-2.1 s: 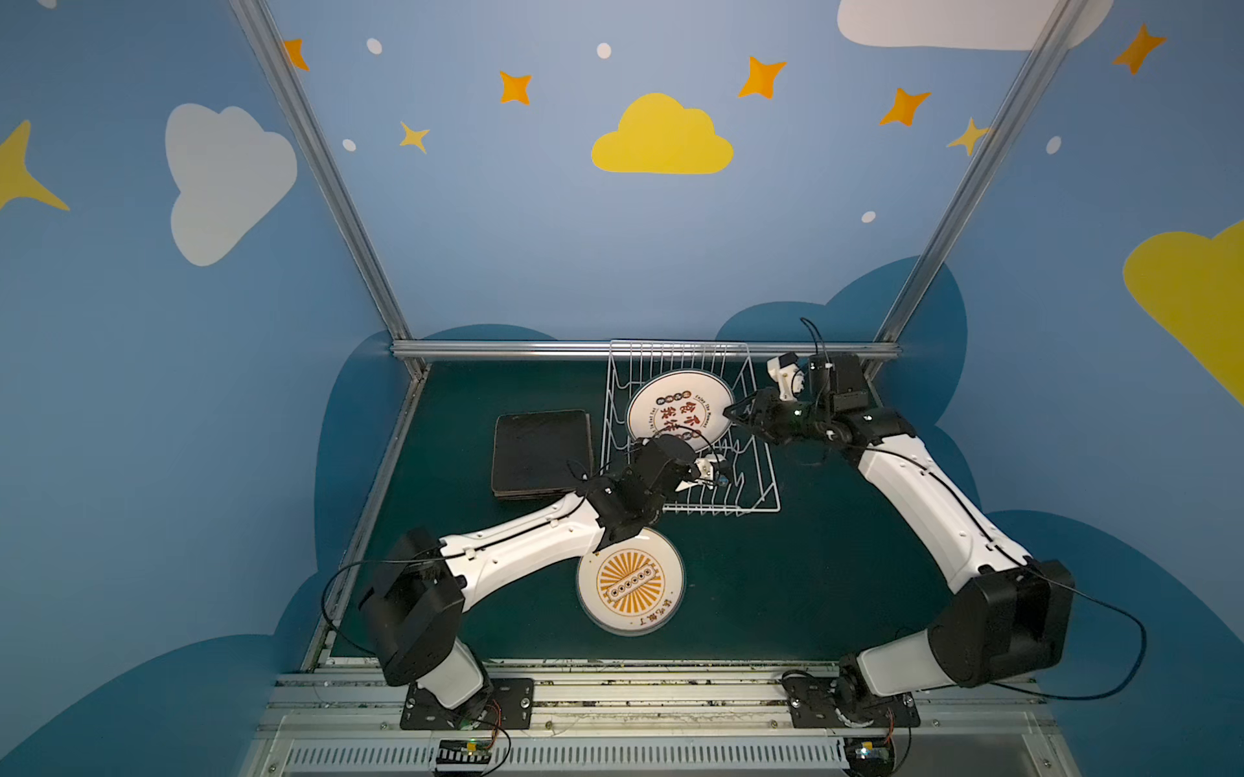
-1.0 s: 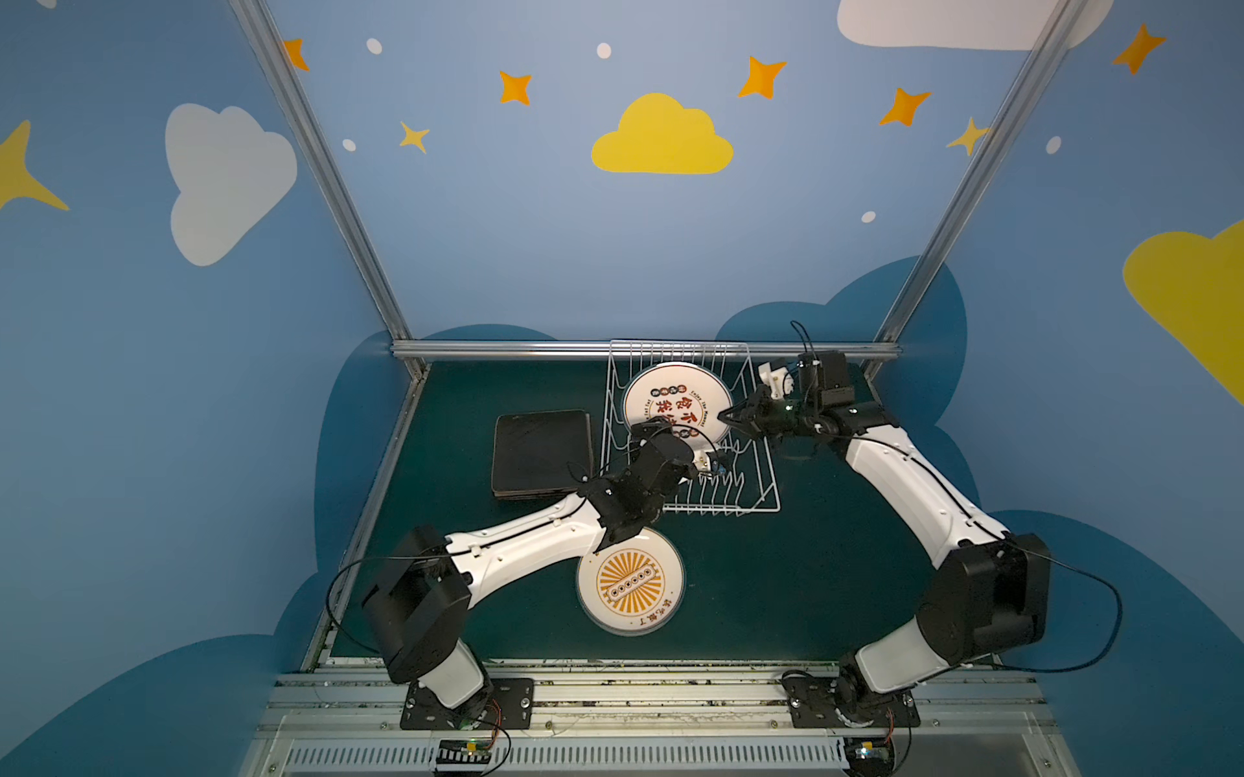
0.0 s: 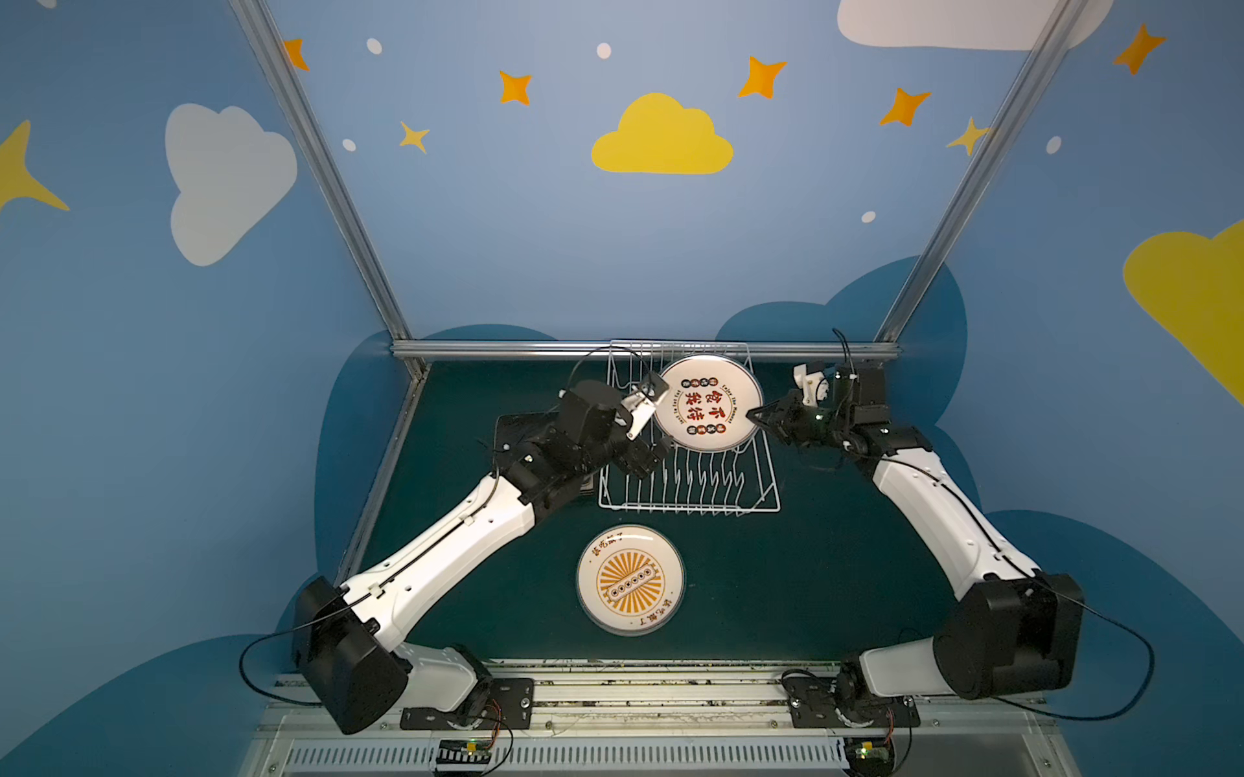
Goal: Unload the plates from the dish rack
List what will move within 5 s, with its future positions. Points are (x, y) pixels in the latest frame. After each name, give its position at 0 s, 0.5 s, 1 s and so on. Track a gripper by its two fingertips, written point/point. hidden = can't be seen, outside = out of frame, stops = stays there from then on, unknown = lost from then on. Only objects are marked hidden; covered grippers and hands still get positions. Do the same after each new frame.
white plate with red characters: (707, 402) (704, 410) (700, 414) (695, 418) (691, 422) (686, 422) (680, 422) (646, 484) (626, 538) (616, 562) (611, 568)
left gripper: (655, 453)/(645, 468) (655, 410)/(651, 420) (673, 408)/(671, 414) (668, 409)/(666, 415) (663, 410)/(661, 416) (655, 409)/(653, 415) (647, 408)/(645, 414) (613, 470)/(611, 476) (593, 527)/(591, 533) (584, 556)/(582, 562) (580, 566)/(578, 572)
right gripper: (746, 412)/(748, 418) (744, 416)/(746, 422) (739, 418)/(741, 423) (735, 421)/(737, 427) (733, 423)/(735, 430) (736, 423)/(739, 435) (739, 423)/(743, 439) (739, 441)/(741, 458) (734, 451)/(737, 469) stops

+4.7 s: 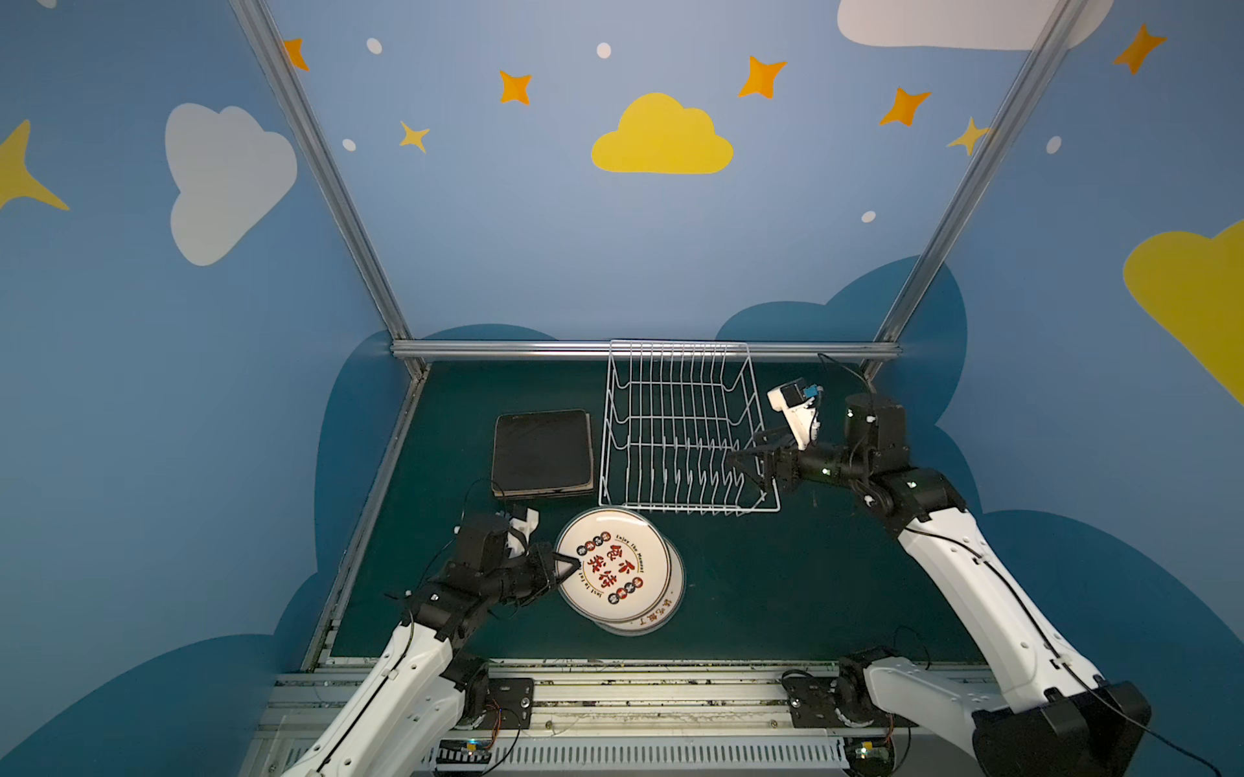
left gripper: (581, 561)/(579, 567) (580, 569)/(578, 575) (578, 576)/(576, 582) (582, 576)/(578, 583) (594, 563)/(584, 575) (599, 557)/(587, 571) (606, 556)/(593, 569) (608, 557)/(594, 571) (613, 555)/(601, 568) stops

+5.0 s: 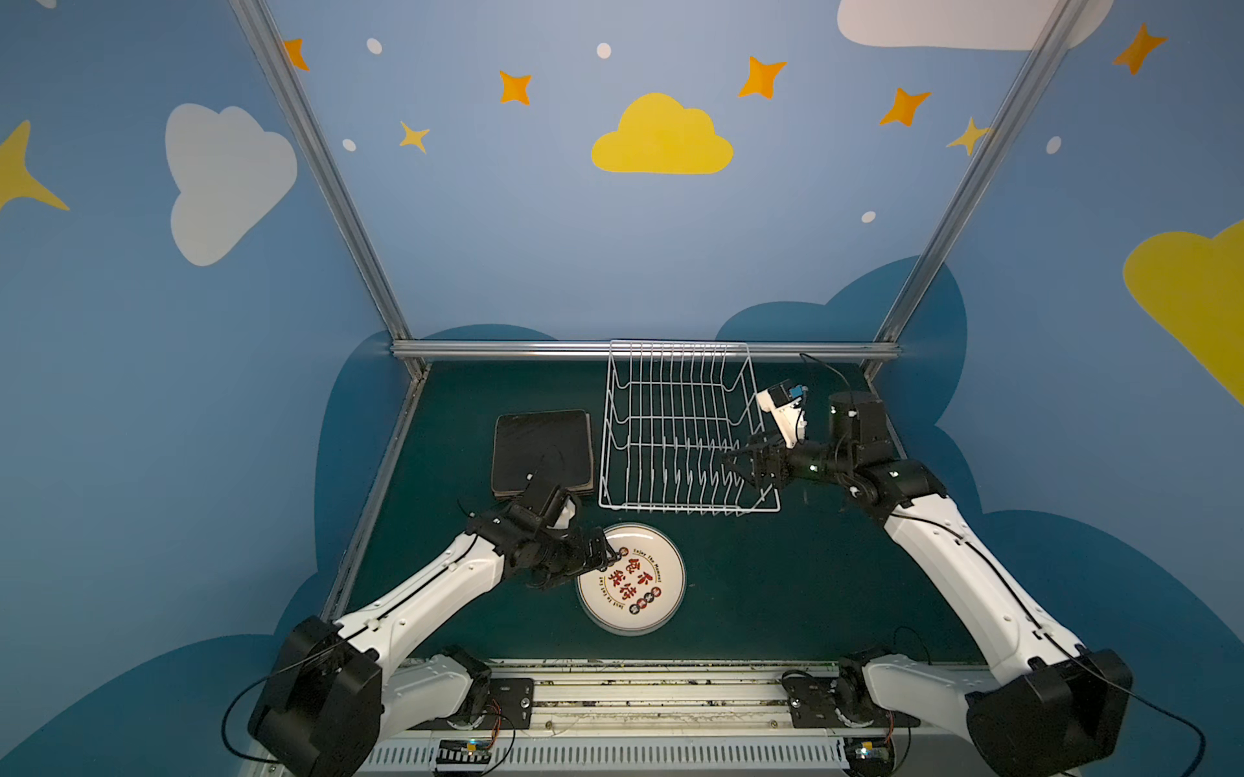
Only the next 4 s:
left gripper: (620, 554)/(604, 567) (577, 499)/(574, 523) (535, 500)/(530, 520) (510, 501)/(504, 519) (507, 493)/(502, 510) (509, 486)/(505, 503) (514, 486)/(511, 502) (519, 486)/(517, 502) (523, 486)/(521, 501)
right gripper: (723, 455)/(727, 472) (747, 451)/(751, 475) (812, 472)/(806, 494) (846, 483)/(833, 503) (836, 478)/(824, 500) (826, 476)/(816, 497) (817, 475)/(808, 496) (809, 474)/(801, 494) (803, 474)/(795, 493)

